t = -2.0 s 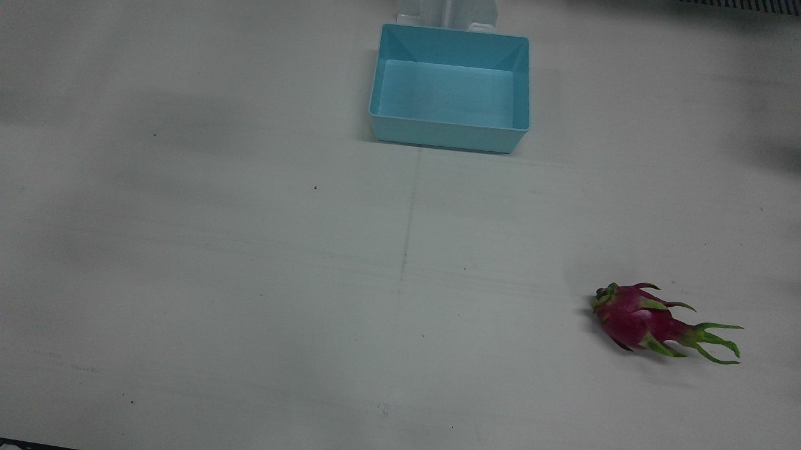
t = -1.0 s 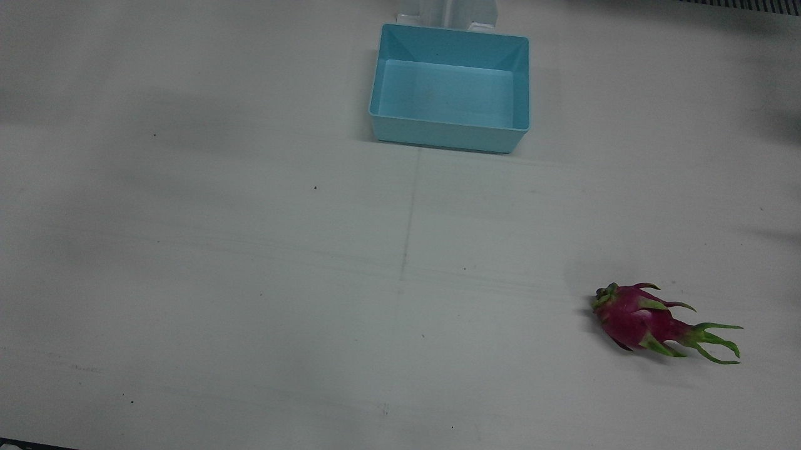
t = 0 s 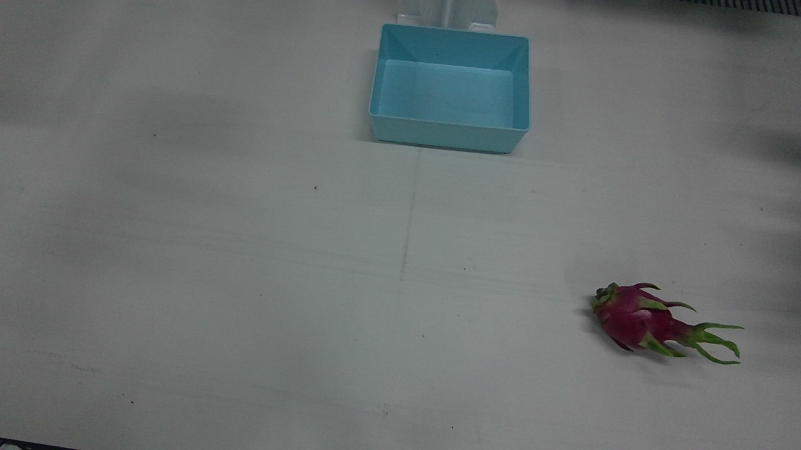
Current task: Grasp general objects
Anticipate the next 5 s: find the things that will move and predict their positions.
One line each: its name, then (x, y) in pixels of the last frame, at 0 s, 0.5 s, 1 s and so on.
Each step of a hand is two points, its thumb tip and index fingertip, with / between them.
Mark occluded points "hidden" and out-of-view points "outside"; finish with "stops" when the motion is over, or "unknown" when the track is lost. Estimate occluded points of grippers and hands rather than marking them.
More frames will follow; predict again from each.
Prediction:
white five-fingered robot hand: outside outside outside outside (719, 226)/(715, 283) (661, 194)/(658, 283) (627, 209)/(618, 296) (614, 239)/(601, 321) (626, 267)/(604, 342) (641, 276)/(607, 343) (650, 283)/(604, 345)

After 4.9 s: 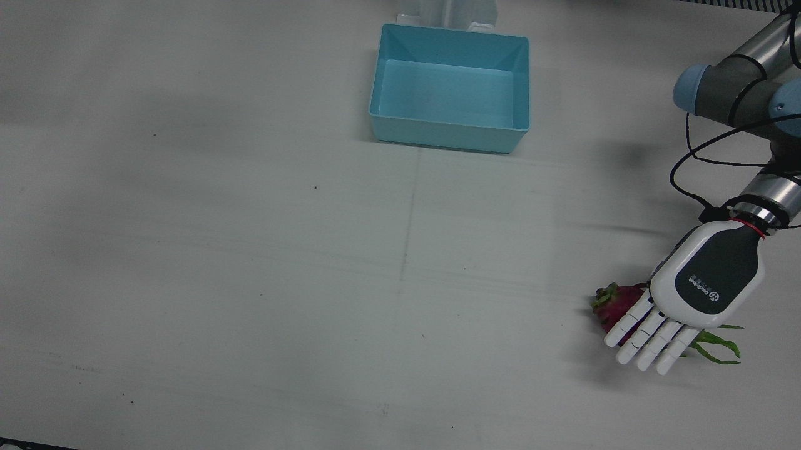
pink dragon fruit: (648, 321) (650, 324) (648, 322) (643, 316) (646, 323) (663, 352) (663, 354) (663, 354) (662, 352) (658, 345) (654, 339)
white five-fingered robot hand: (652, 283)/(608, 344) (644, 286)/(592, 351) (634, 280)/(587, 357) (622, 267)/(589, 362) (622, 268)/(595, 362) (645, 290)/(607, 358) (673, 295)/(628, 384) (677, 307)/(626, 390) (676, 315)/(623, 390) (664, 309)/(616, 375) (653, 303)/(609, 361)

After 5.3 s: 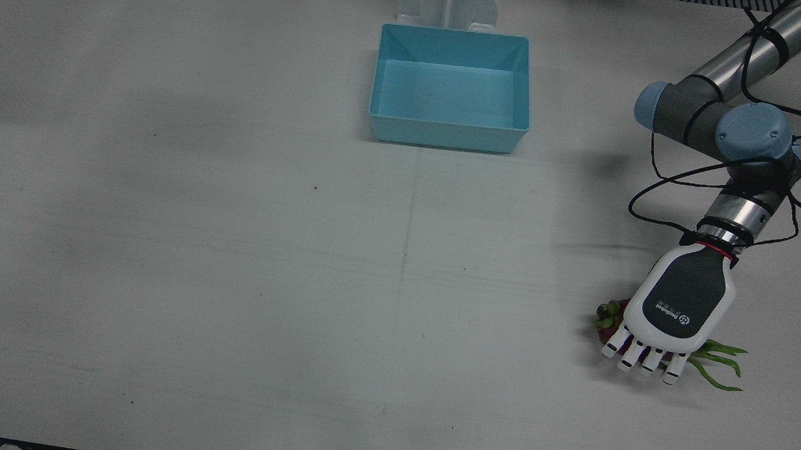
pink dragon fruit: (652, 335) (646, 320) (643, 295) (648, 249) (657, 193) (660, 139) (616, 102) (578, 53) (531, 19) (487, 8) (482, 4)
white five-fingered robot hand: (646, 300)/(606, 352) (638, 282)/(605, 340) (645, 254)/(606, 311) (665, 210)/(613, 260) (685, 160)/(625, 203) (698, 111)/(629, 148) (654, 81)/(583, 108) (614, 32)/(541, 54) (564, 4)/(491, 17) (518, 1)/(447, 3) (516, 1)/(444, 2)

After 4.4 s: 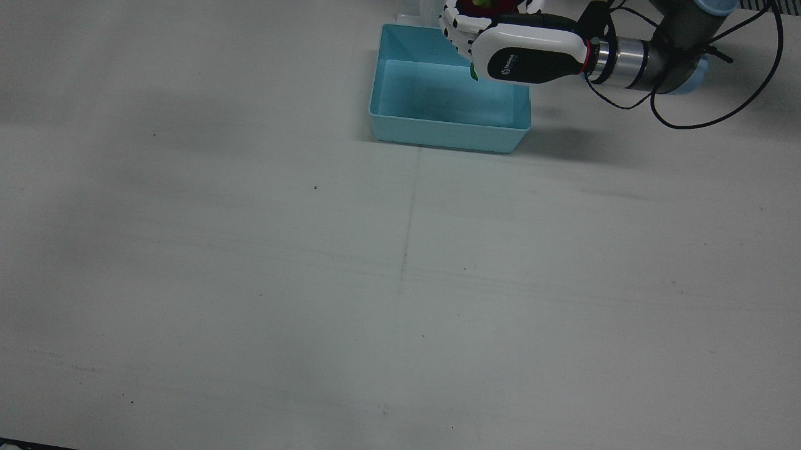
pink dragon fruit: (488, 9) (483, 5) (479, 2) (476, 2) (473, 2) (471, 1) hidden hidden hidden (468, 3) (475, 3)
white five-fingered robot hand: (518, 1)/(448, 4) (516, 1)/(445, 2) (514, 1)/(442, 1) outside outside outside (511, 0)/(432, 3) (512, 0)/(433, 2) (513, 0)/(433, 1) (513, 0)/(435, 0) (518, 0)/(440, 1)

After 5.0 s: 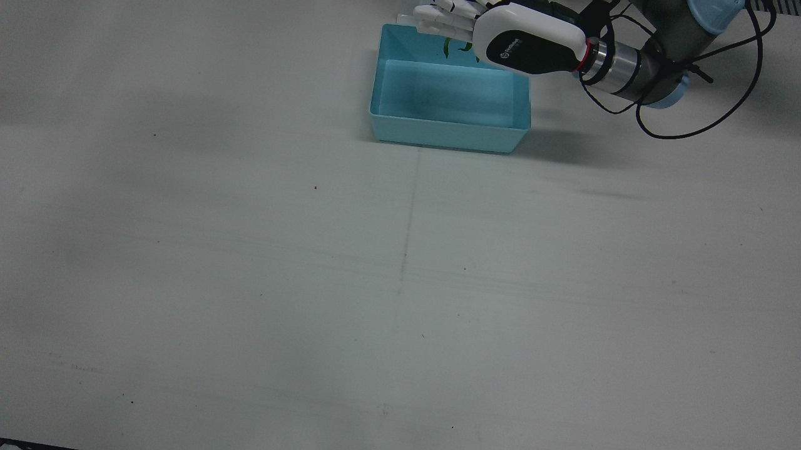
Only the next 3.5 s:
pink dragon fruit: (474, 3) (496, 4) (518, 6) (516, 16) (506, 30) (497, 44) (491, 64) (484, 82)
white five-fingered robot hand: (517, 0)/(439, 1) (539, 0)/(461, 1) (561, 0)/(482, 0) (556, 4)/(482, 7) (542, 10)/(475, 17) (530, 15)/(469, 25) (528, 12)/(471, 26) (526, 9)/(472, 26)

